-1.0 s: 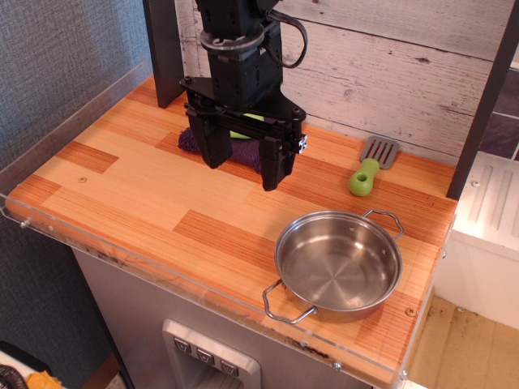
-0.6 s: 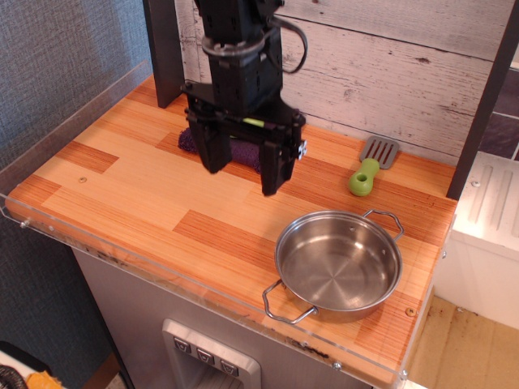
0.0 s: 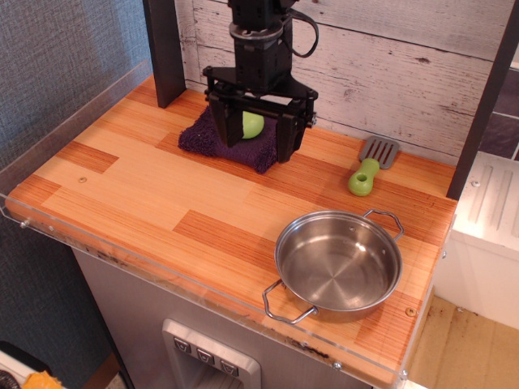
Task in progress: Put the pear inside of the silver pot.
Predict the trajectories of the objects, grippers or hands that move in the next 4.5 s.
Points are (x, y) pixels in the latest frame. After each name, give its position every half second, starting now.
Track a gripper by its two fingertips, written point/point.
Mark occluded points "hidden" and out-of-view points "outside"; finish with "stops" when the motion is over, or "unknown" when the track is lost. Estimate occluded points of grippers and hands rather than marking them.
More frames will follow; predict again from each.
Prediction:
green pear: (245, 122) (245, 122) (245, 122) (241, 122) (236, 114) (228, 95) (263, 181) (295, 238) (319, 222) (317, 266)
black robot gripper: (231, 145)/(283, 161) (226, 107)/(274, 122) (221, 109)/(268, 124) (212, 133)/(255, 147) (212, 131)/(251, 143) (205, 119)/(249, 127) (234, 203)/(283, 221) (264, 257)/(312, 281) (288, 242)/(336, 265) (286, 238)/(348, 271)

